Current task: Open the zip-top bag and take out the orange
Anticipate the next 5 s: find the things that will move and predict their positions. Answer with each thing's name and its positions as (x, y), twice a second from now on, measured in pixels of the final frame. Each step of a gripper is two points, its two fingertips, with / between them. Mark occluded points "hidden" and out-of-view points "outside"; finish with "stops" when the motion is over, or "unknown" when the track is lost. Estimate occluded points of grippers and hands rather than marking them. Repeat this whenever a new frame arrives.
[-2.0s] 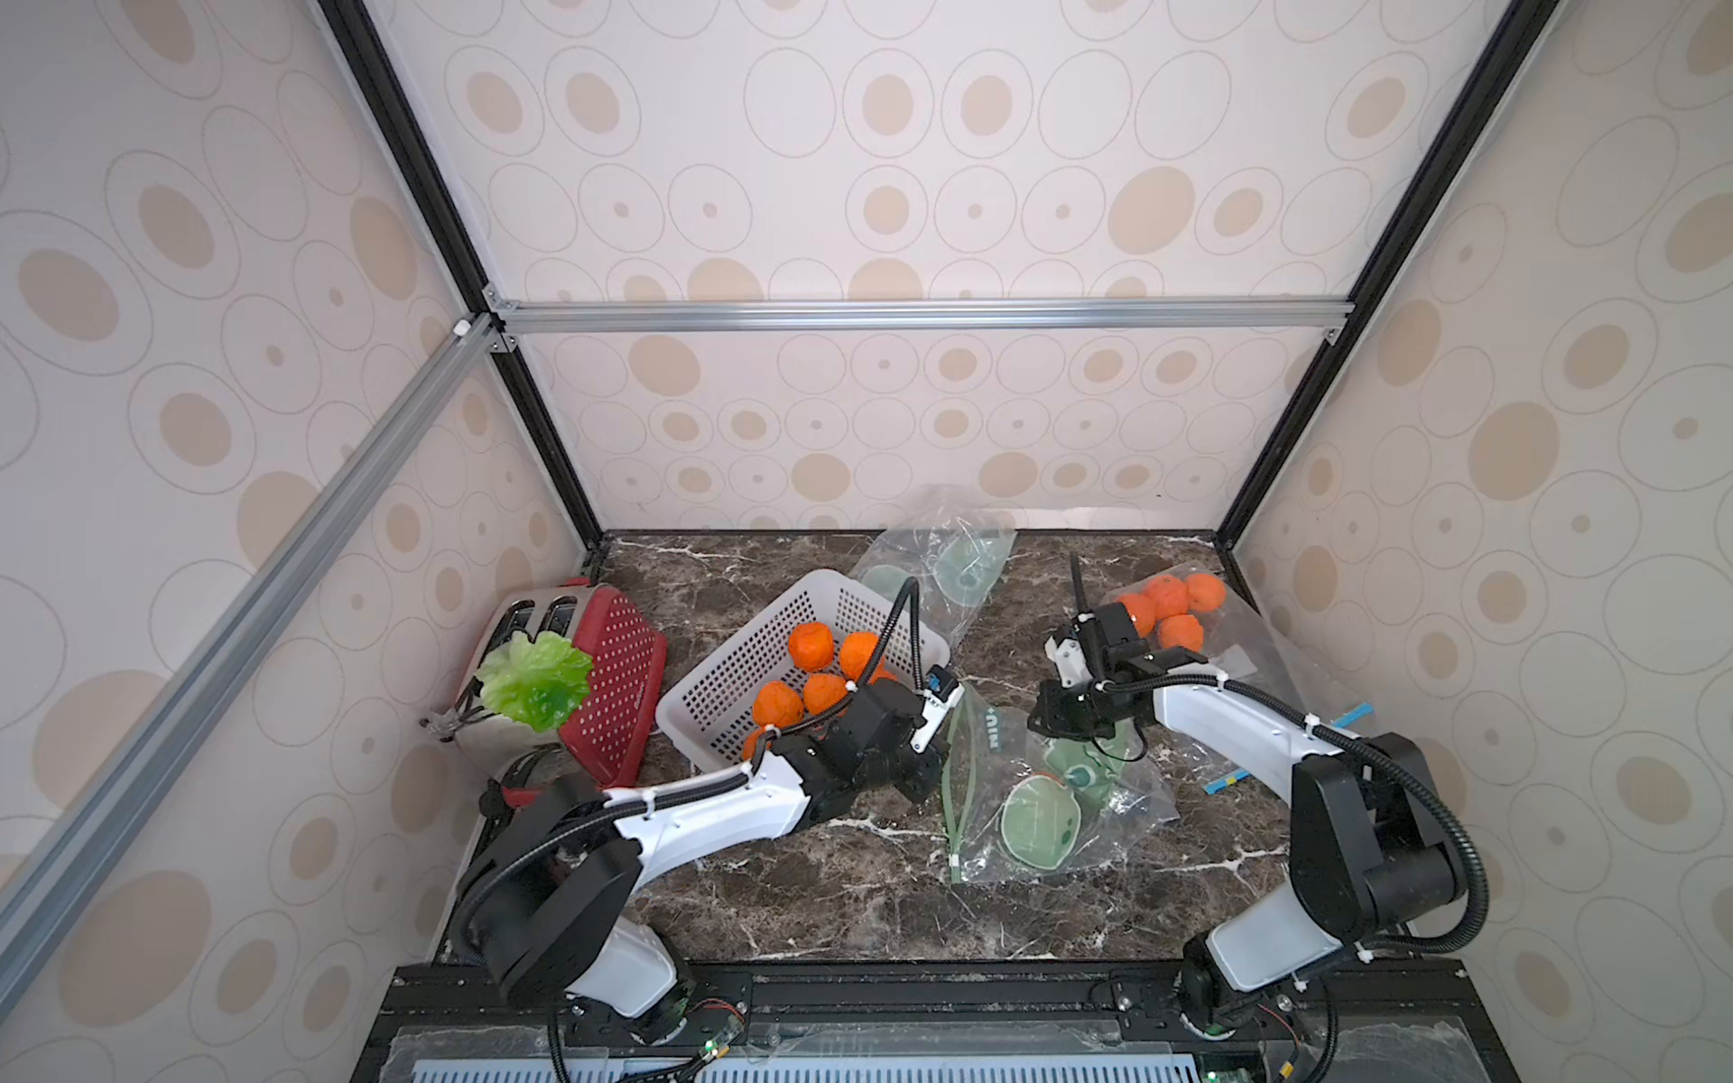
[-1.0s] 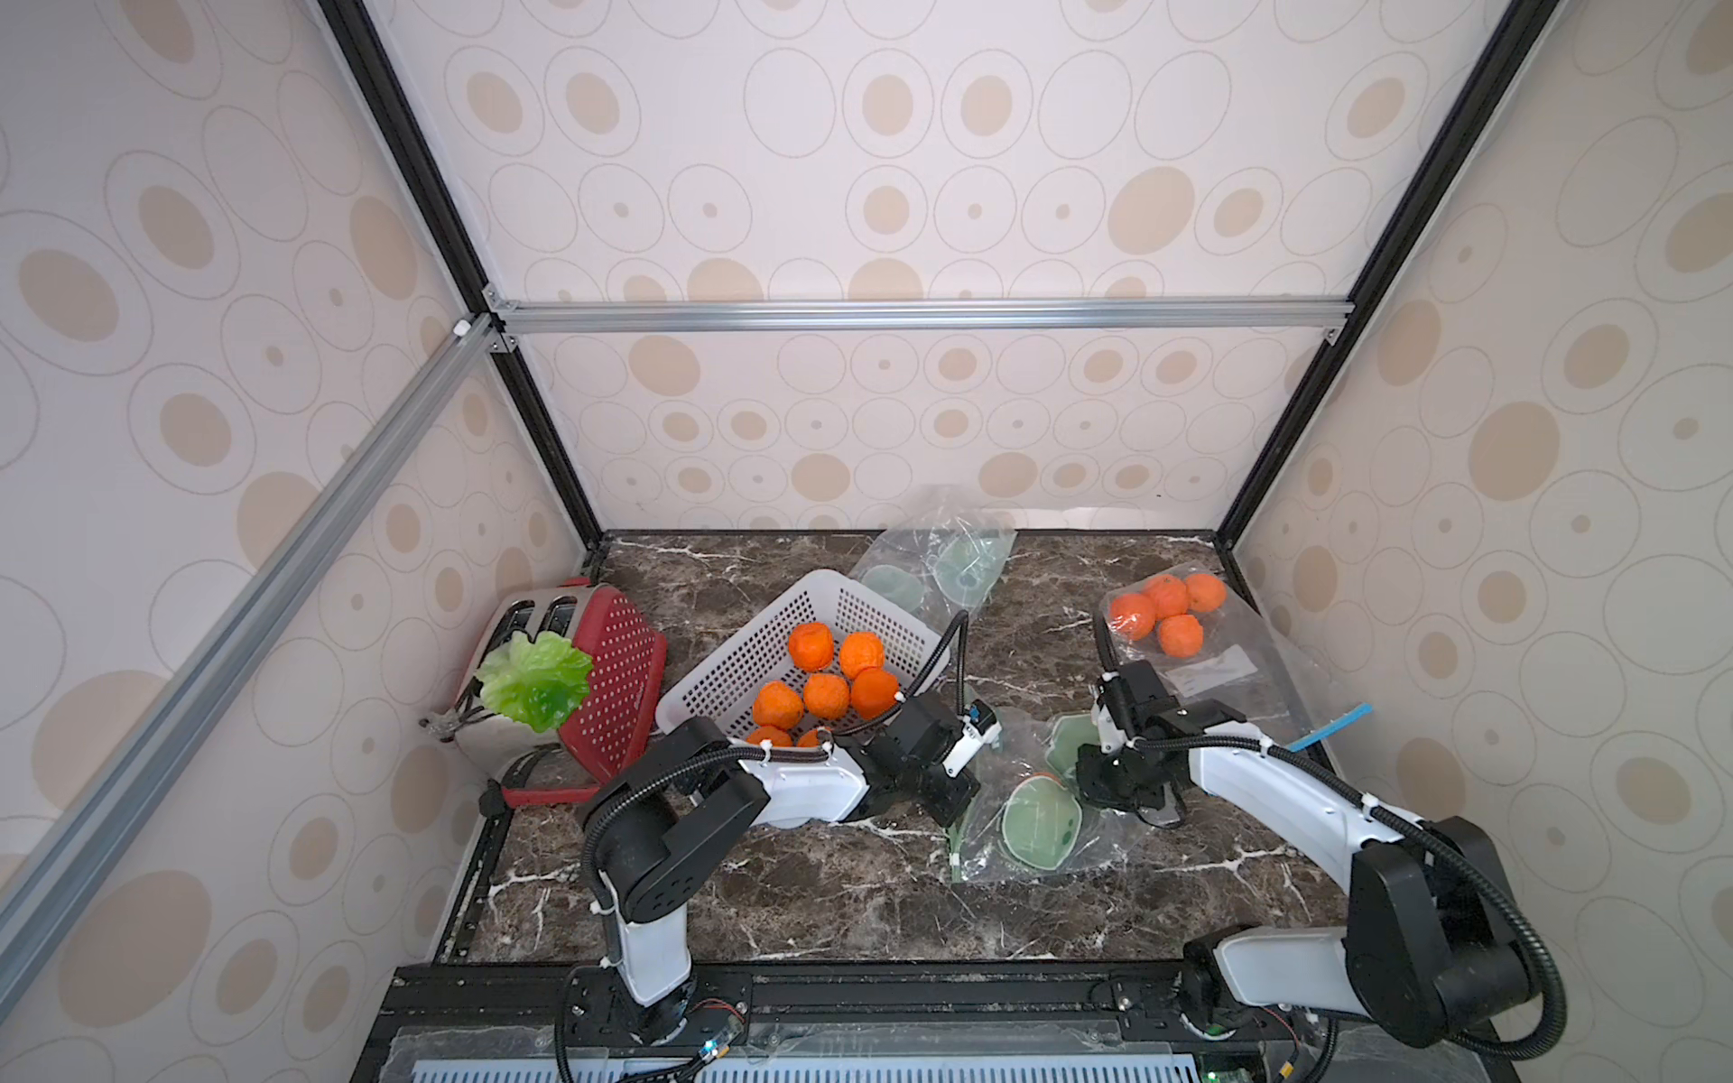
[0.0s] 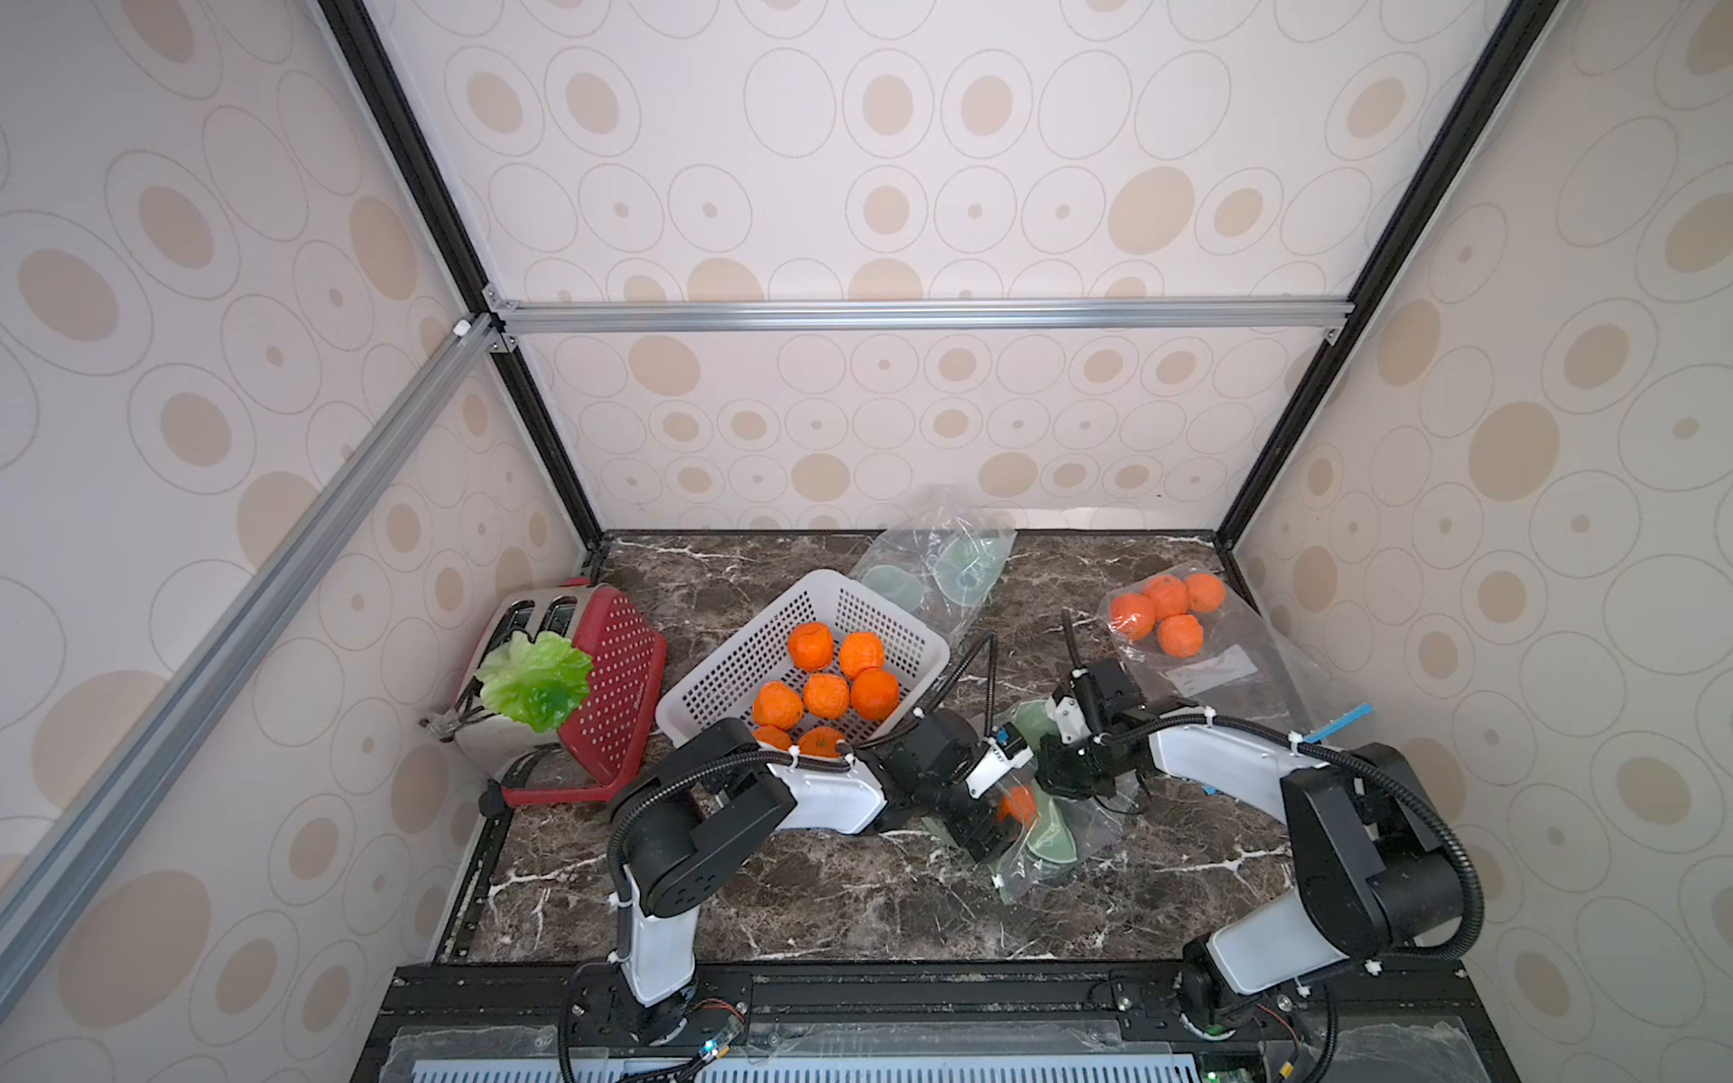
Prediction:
clear zip bag with green print: (1043, 804) (1045, 804) (1045, 807) (1040, 807) (1034, 805) (1031, 802) (1027, 790) (1023, 674) (1002, 608) (1002, 602) (1012, 616)
orange: (1015, 804) (1013, 793) (1005, 796) (950, 782) (821, 759) (774, 750) (783, 777) stops
robot's left gripper: (990, 787)/(1027, 838) (1018, 794)/(1044, 828) (1004, 792)/(1029, 827) (945, 770)/(976, 807) (778, 676)/(824, 684) (722, 698)/(792, 698) (720, 701)/(791, 699) (719, 704)/(789, 703) (733, 704)/(801, 705) stops
robot's right gripper: (1031, 787)/(1036, 788) (1021, 792)/(1026, 793) (1033, 792)/(1038, 793) (1044, 781)/(1049, 782) (1042, 761)/(1065, 765) (988, 773)/(1036, 765) (990, 772)/(1000, 769) (1016, 644)/(1017, 644) (999, 557)/(1002, 558) (982, 550)/(1024, 553) (1169, 619)/(1218, 638)

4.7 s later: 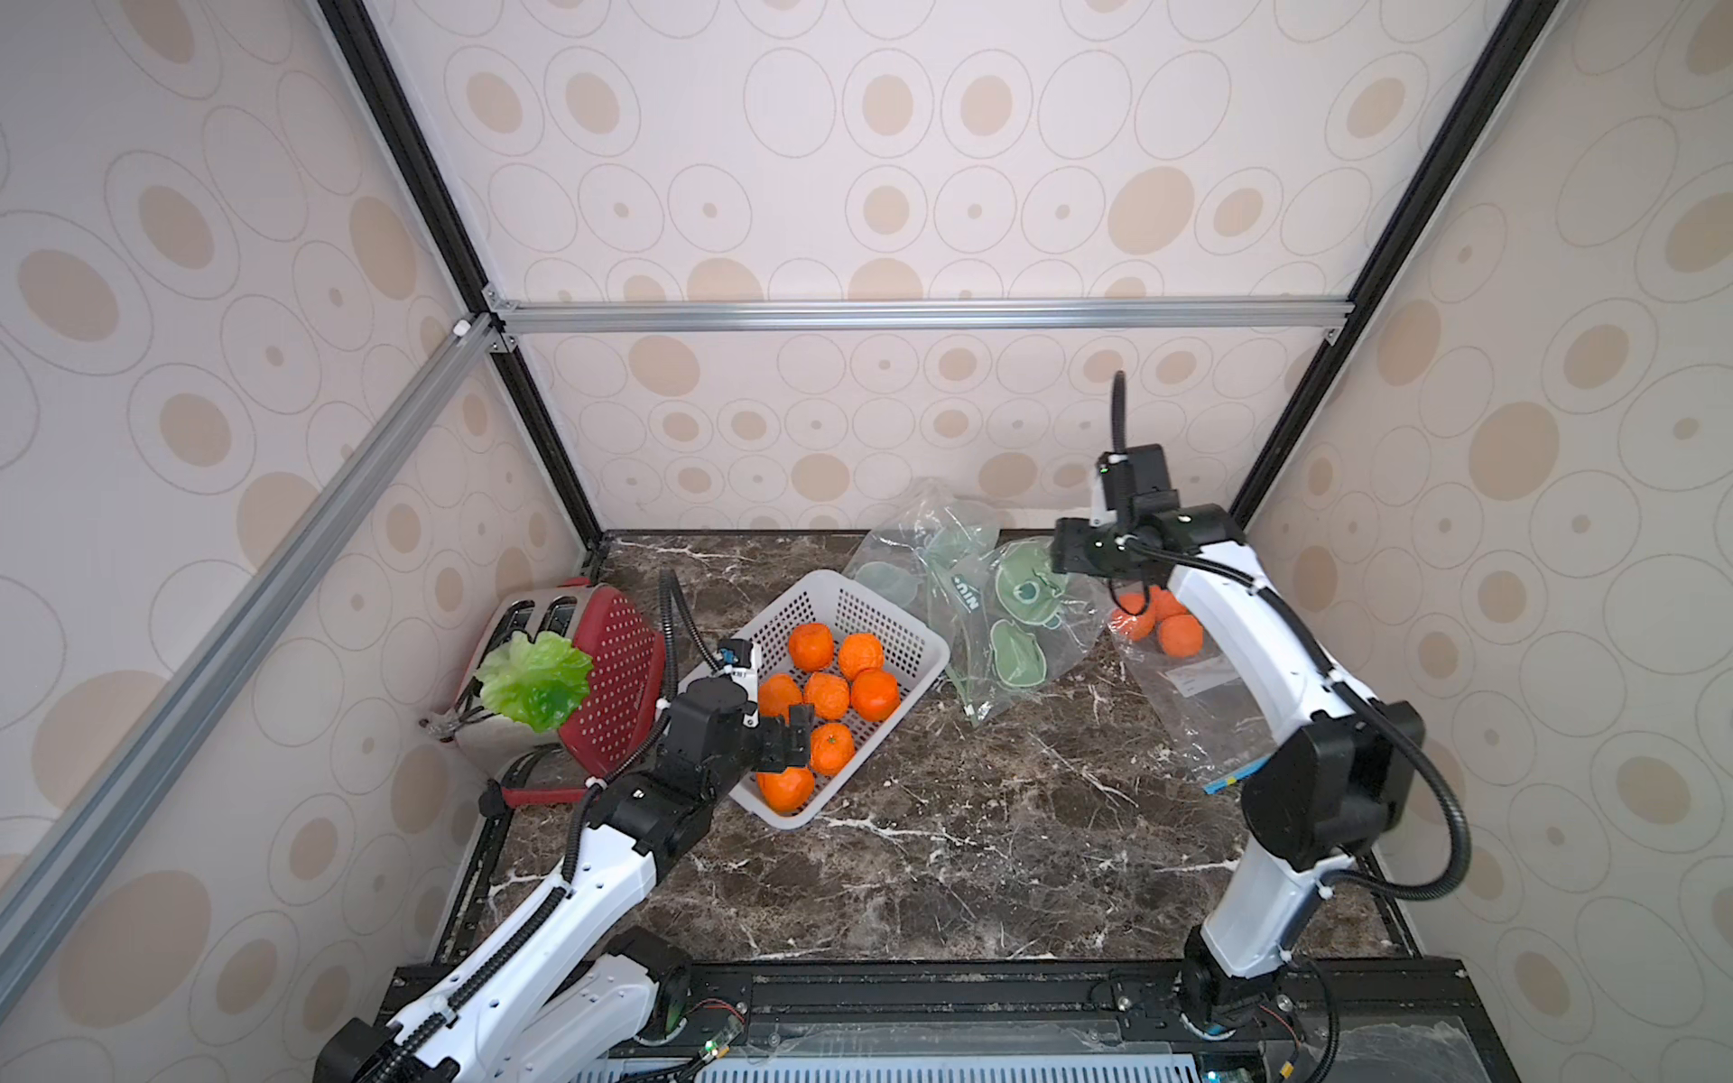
clear zip bag with blue zipper: (1218, 677) (1218, 677) (1218, 677) (1205, 669) (1177, 658) (1160, 673) (1156, 690) (1156, 690) (1156, 688) (1157, 698) (1148, 708)
orange: (1181, 636) (1181, 636) (1181, 636) (1174, 630) (1152, 635) (1140, 667) (1140, 694) (1140, 696) (1137, 696) (1134, 706) (1132, 716)
orange: (1132, 615) (1132, 615) (1132, 615) (1127, 608) (1116, 609) (1112, 634) (1113, 656) (1113, 658) (1113, 656) (1107, 669) (1105, 683)
orange: (1164, 596) (1164, 596) (1164, 596) (1161, 591) (1156, 599) (1158, 632) (1162, 659) (1162, 661) (1161, 661) (1155, 674) (1151, 686)
orange: hidden (1202, 590) (1202, 590) (1201, 589) (1198, 607) (1202, 650) (1208, 680) (1208, 682) (1205, 684) (1201, 701) (1196, 713)
robot's left gripper: (741, 706)/(808, 708) (745, 707)/(812, 710) (759, 706)/(823, 710) (771, 706)/(831, 712) (877, 721)/(924, 752) (1010, 735)/(1041, 804) (1078, 719)/(1089, 763) (1093, 743)/(1093, 745) (1076, 731)/(1076, 732) (1073, 744)/(1073, 745) (1071, 753)/(1071, 754)
robot's right gripper: (1054, 551)/(1102, 556) (1224, 678)/(1270, 712) (1275, 714)/(1305, 761) (1244, 722)/(1253, 743) (1189, 694)/(1189, 695) (1171, 717)/(1171, 718) (1164, 726)/(1164, 727) (1159, 722)/(1162, 729) (1161, 695)/(1201, 699) (1119, 815)/(1135, 763) (1089, 760)/(1096, 727)

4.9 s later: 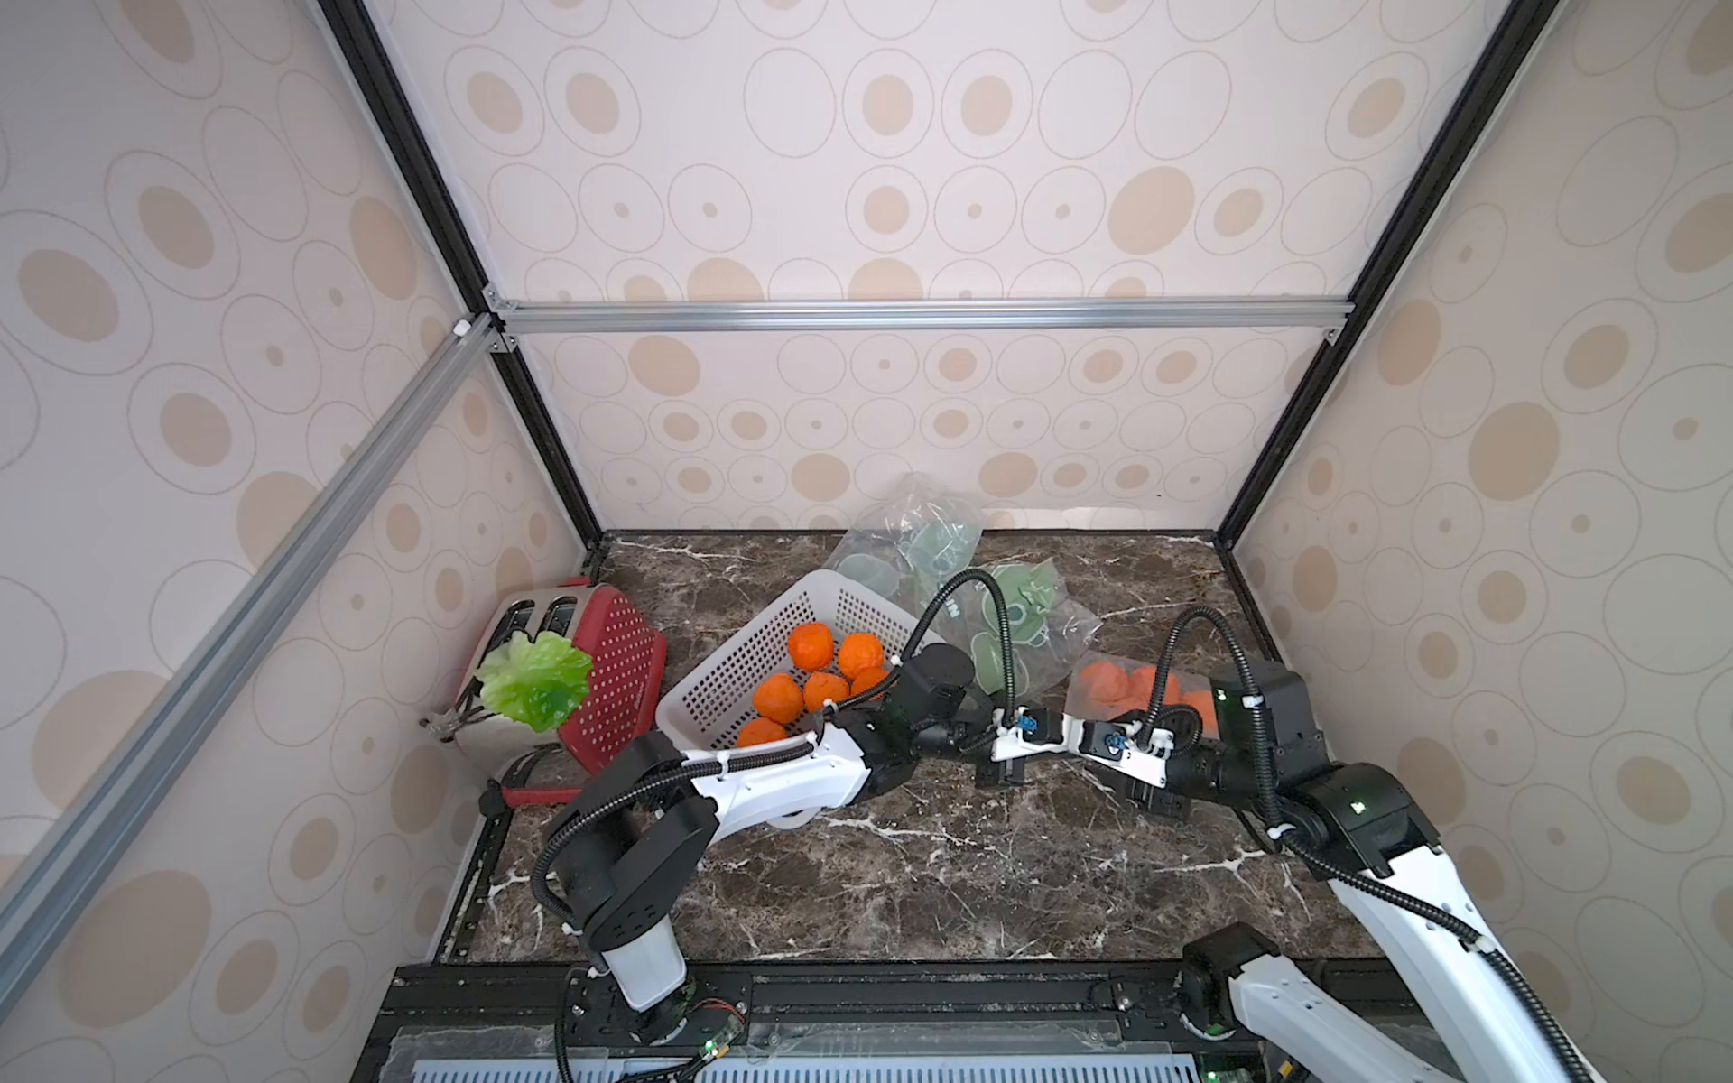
clear zip bag with blue zipper: (1148, 707) (1145, 712) (1144, 712) (1142, 713) (1139, 715) (1137, 718) (1136, 722) (1138, 723) (1141, 740) (1140, 762) (1145, 772)
orange: (1132, 715) (1132, 720) (1131, 720) (1128, 721) (1125, 723) (1124, 725) (1123, 728) (1123, 732) (1126, 746) (1129, 765) (1135, 777)
orange: (1105, 682) (1105, 688) (1105, 689) (1104, 690) (1102, 689) (1101, 690) (1099, 693) (1099, 699) (1105, 719) (1114, 736) (1118, 736)
orange: (1151, 685) (1153, 690) (1152, 690) (1150, 690) (1147, 691) (1146, 696) (1148, 700) (1147, 704) (1151, 727) (1161, 753) (1167, 761)
orange: (1197, 712) (1194, 717) (1191, 716) (1183, 715) (1177, 716) (1176, 720) (1177, 723) (1183, 728) (1194, 753) (1199, 785) (1210, 804)
robot's left gripper: (1072, 752)/(1072, 753) (1067, 753)/(1067, 754) (1063, 753)/(1063, 754) (1060, 754)/(1060, 755) (1055, 757)/(1055, 758) (1064, 756)/(1064, 757) (1065, 757)/(1065, 758) (1065, 753)/(1065, 754) (1063, 741)/(1063, 742) (1040, 719)/(1040, 721) (1036, 716)/(1036, 717)
robot's right gripper: (1089, 766)/(1096, 729) (1086, 757)/(1090, 735) (1079, 758)/(1081, 748) (1075, 764)/(1077, 746) (1071, 762)/(1072, 752) (1078, 785)/(1082, 761) (1077, 771)/(1080, 754) (1080, 763)/(1081, 756) (1133, 782)/(1134, 775) (1182, 816)/(1184, 809) (1213, 843)/(1215, 836)

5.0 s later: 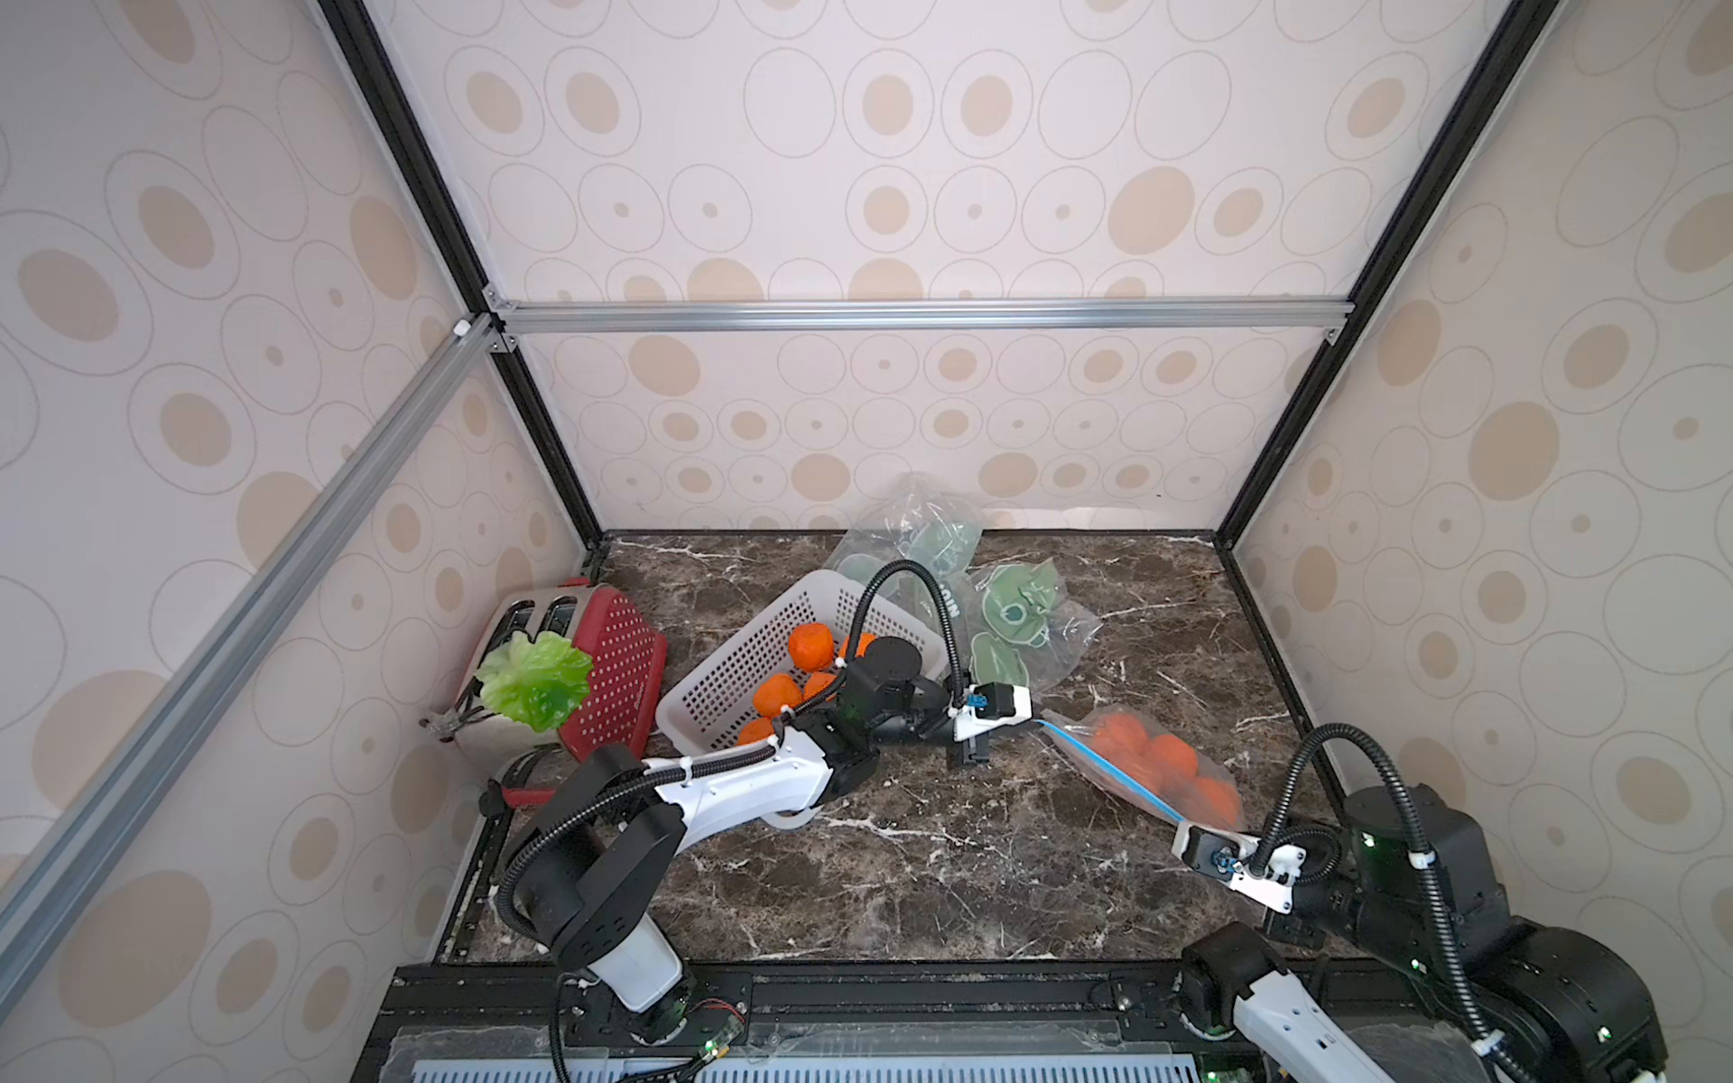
clear zip bag with blue zipper: (1145, 772) (1145, 774) (1140, 777) (1124, 785) (1135, 796) (1135, 802) (1133, 806) (1131, 806) (1120, 800) (1094, 793) (1086, 792)
orange: (1210, 804) (1216, 812) (1213, 815) (1205, 820) (1200, 831) (1200, 831) (1198, 831) (1196, 832) (1190, 834) (1173, 837) (1167, 837)
robot's left gripper: (1036, 716)/(1036, 717) (1033, 714)/(1033, 715) (1026, 713)/(1026, 714) (1011, 698)/(1012, 699) (1013, 704)/(1013, 705) (1012, 706)/(1012, 707) (1012, 707)/(1012, 708) (1012, 708)/(1012, 709) (980, 642)/(1011, 712) (976, 650)/(996, 678) (1003, 733)/(1015, 749)
robot's right gripper: (1213, 843)/(1215, 836) (1233, 851)/(1235, 843) (1232, 855)/(1236, 842) (1158, 865)/(1180, 812) (1091, 755)/(1113, 736) (1077, 766)/(1093, 754) (1064, 767)/(1086, 751) (1061, 774)/(1074, 764) (1060, 759)/(1061, 758) (1008, 743)/(1009, 743) (1004, 734)/(1004, 734)

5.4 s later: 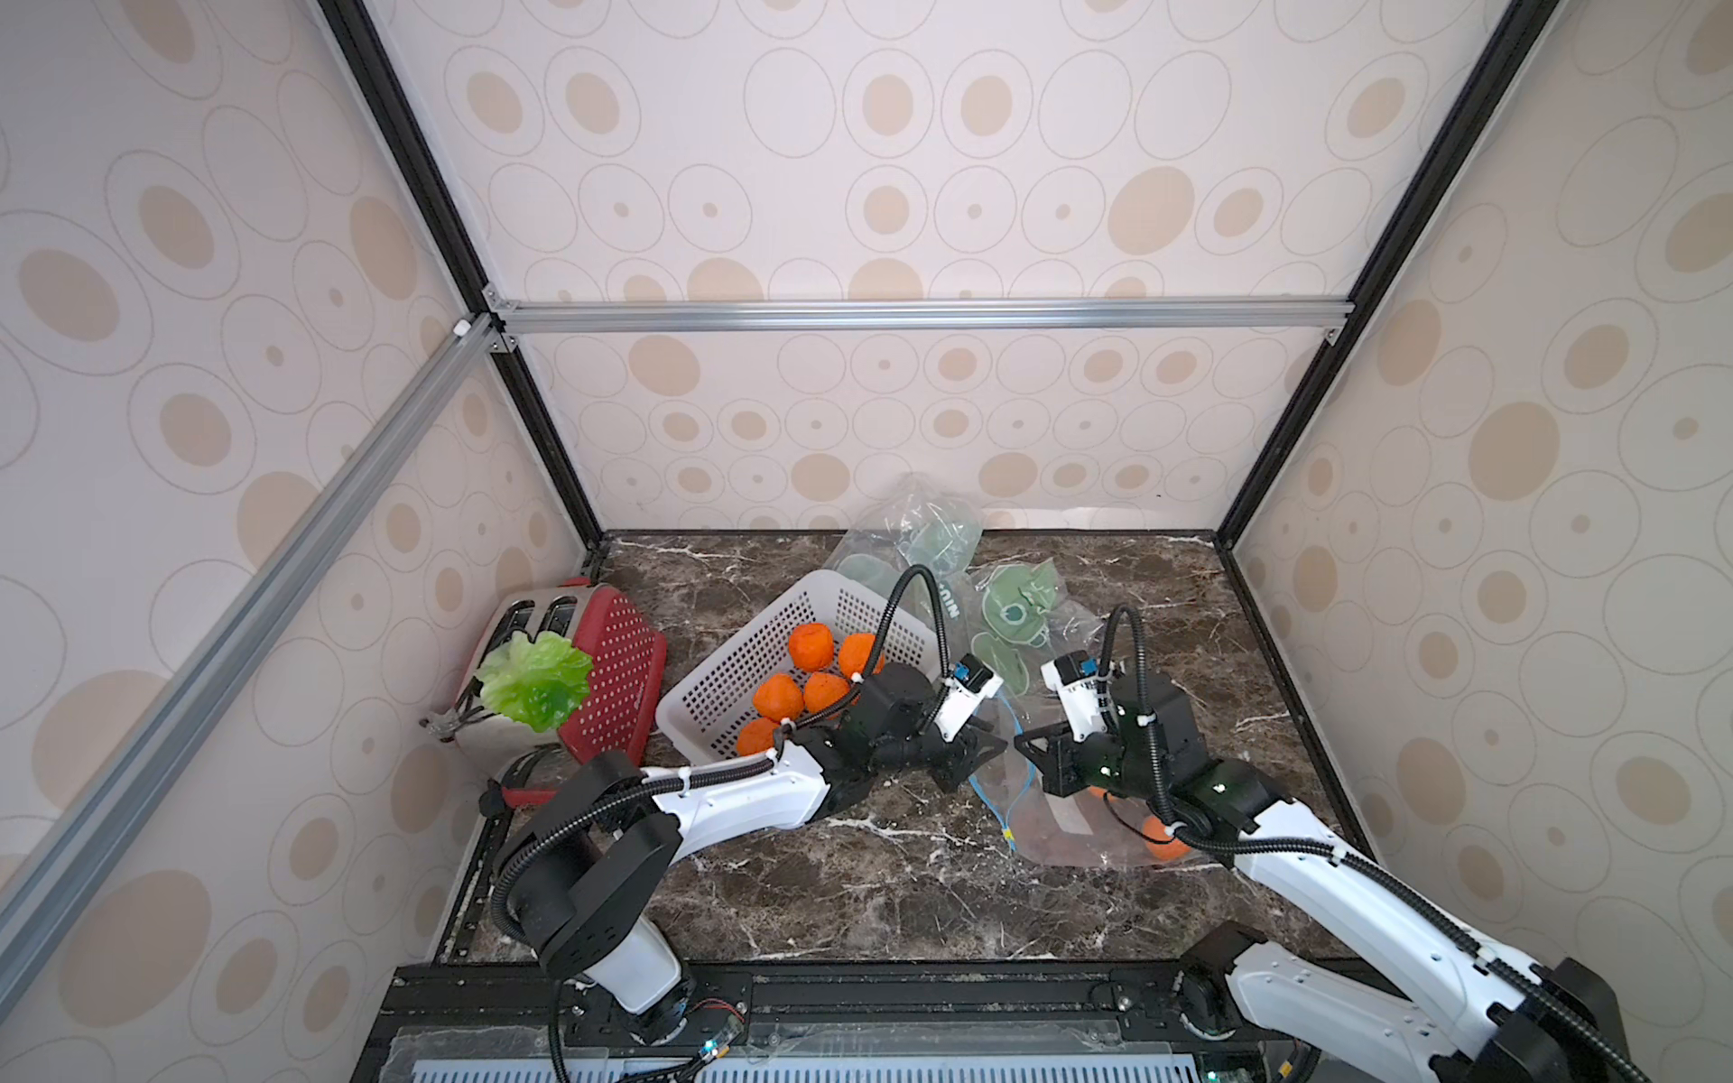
clear zip bag with blue zipper: (1083, 791) (1080, 792) (1078, 793) (1067, 793) (1051, 795) (1045, 794) (1045, 788) (1049, 778) (1038, 772) stops
orange: (1105, 777) (1103, 775) (1100, 773) (1078, 769) (1052, 765) (1035, 760) (1026, 752) (1026, 743) (1016, 741) (1009, 751) (999, 756)
orange: hidden hidden (1129, 734) (1116, 732) (1099, 734) (1080, 733) (1069, 723) (1067, 709) (1047, 706) (1027, 708) (1024, 709)
orange: hidden hidden (1156, 780) (1131, 781) (1100, 786) (1076, 791) (1067, 788) (1071, 778) (1058, 772) (1050, 779) (1049, 785)
orange: (1164, 837) (1164, 835) (1164, 833) (1151, 831) (1132, 831) (1116, 826) (1112, 812) (1118, 793) (1107, 787) stops
robot's left gripper: (991, 732)/(1004, 746) (978, 760)/(995, 778) (977, 756)/(996, 777) (976, 757)/(995, 778) (972, 762)/(995, 788) (980, 755)/(1017, 801) (985, 747)/(1023, 796) (991, 745)/(1028, 795) (987, 736)/(1026, 786) (983, 742)/(1021, 794) (988, 754)/(1020, 808)
robot's right gripper: (1017, 741)/(1018, 740) (1009, 744)/(1031, 735) (1176, 723)/(1212, 743) (1150, 750)/(1172, 769) (1121, 766)/(1133, 775) (1094, 759)/(1094, 759) (1062, 777)/(1063, 777) (1090, 723)/(1096, 726) (1055, 735)/(1059, 737) (1026, 738)/(1029, 739) (1003, 739)/(1010, 742)

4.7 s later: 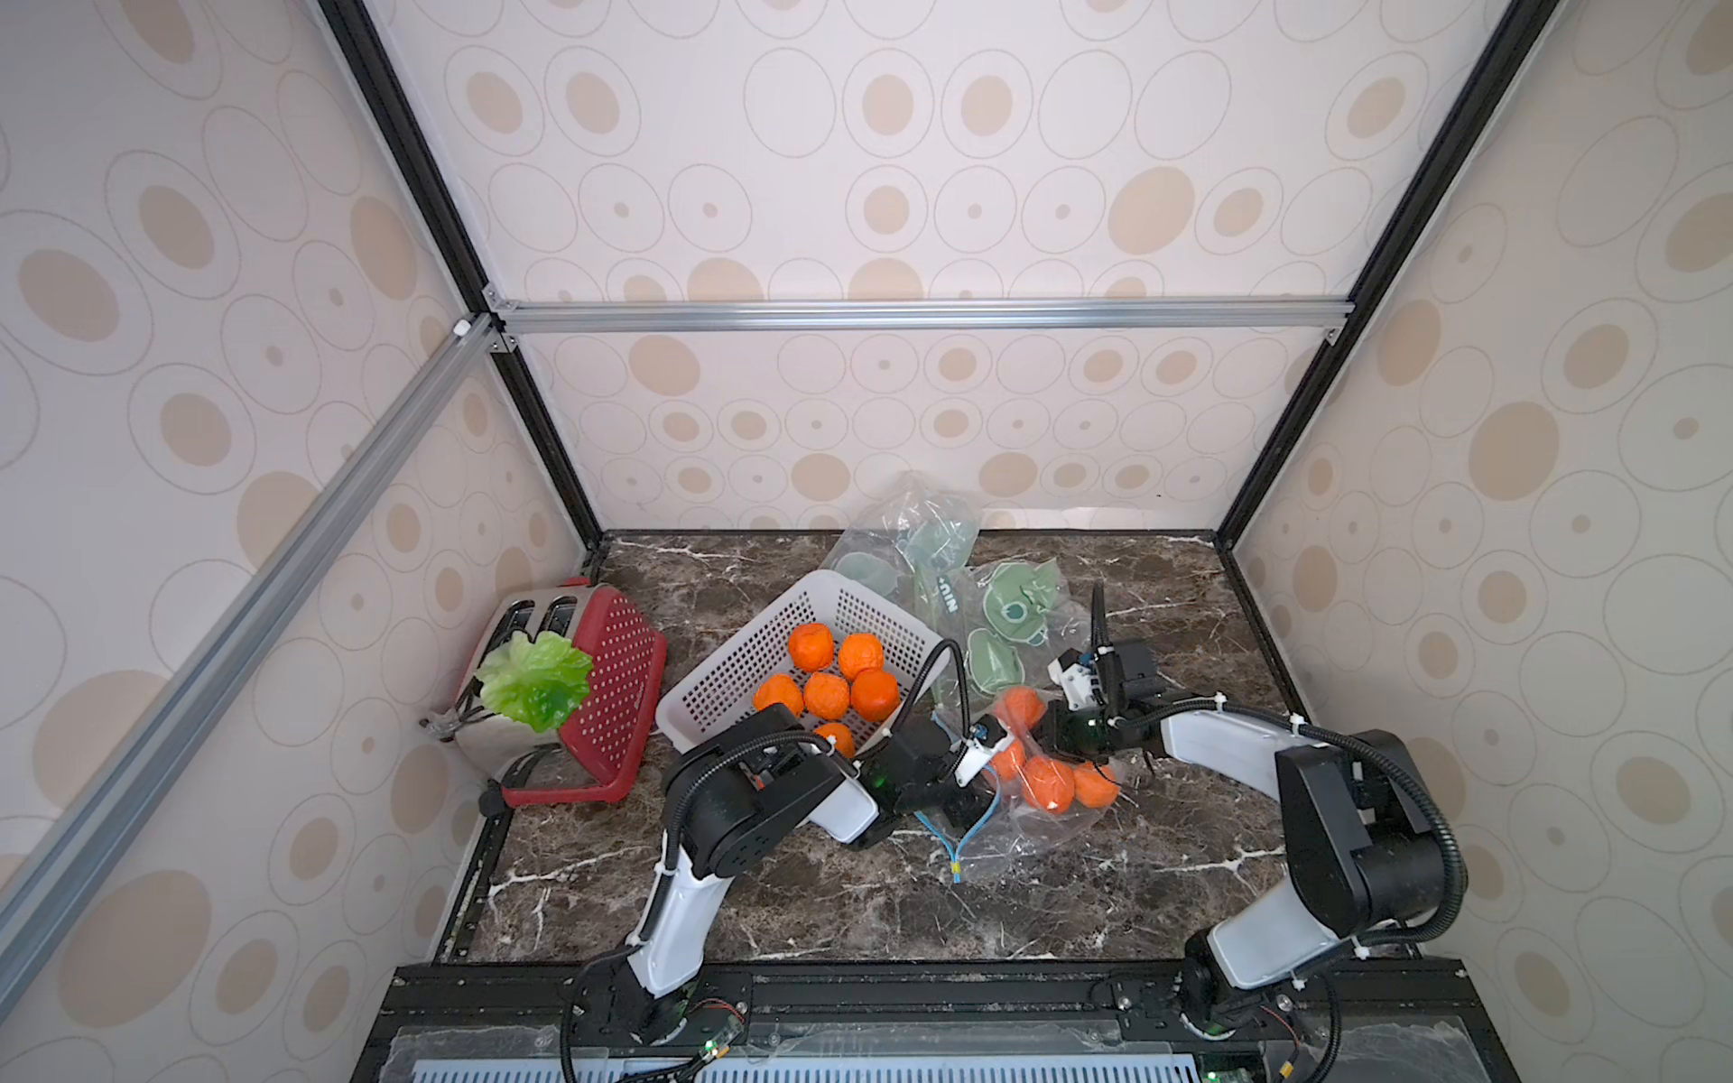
clear zip bag with blue zipper: (1026, 777) (1028, 780) (1030, 782) (1032, 785) (985, 801) (968, 809) (969, 812) (998, 806) (1010, 798) stops
orange: (1007, 755) (994, 757) (980, 759) (967, 761) (932, 772) (919, 781) (920, 787) (887, 768) (838, 724) (826, 717) (823, 720)
orange: (1021, 709) (1026, 709) (1032, 709) (1037, 709) (987, 725) (974, 733) (986, 736) (1018, 731) (1043, 724) stops
orange: (1048, 782) (1050, 786) (1052, 790) (1053, 793) (1003, 809) (982, 818) (980, 822) (1013, 814) (1035, 806) stops
orange: (1094, 782) (1099, 783) (1105, 784) (1110, 785) (1058, 799) (1038, 810) (1039, 819) (1072, 808) (1090, 805) stops
robot's left gripper: (985, 749)/(1021, 802) (991, 760)/(1020, 814) (994, 772)/(1014, 806) (968, 753)/(995, 783) (916, 766)/(946, 797) (909, 790)/(937, 821) (910, 789)/(938, 819) (889, 782)/(919, 813) (815, 704)/(854, 721) (796, 700)/(855, 721) (886, 790)/(907, 807)
robot's right gripper: (1021, 743)/(1025, 745) (989, 745)/(995, 746) (1001, 752)/(1006, 754) (1076, 735)/(1081, 738) (1076, 731)/(1087, 737) (999, 745)/(1029, 751) (1025, 781)/(1027, 781) (1099, 753)/(1099, 753) stops

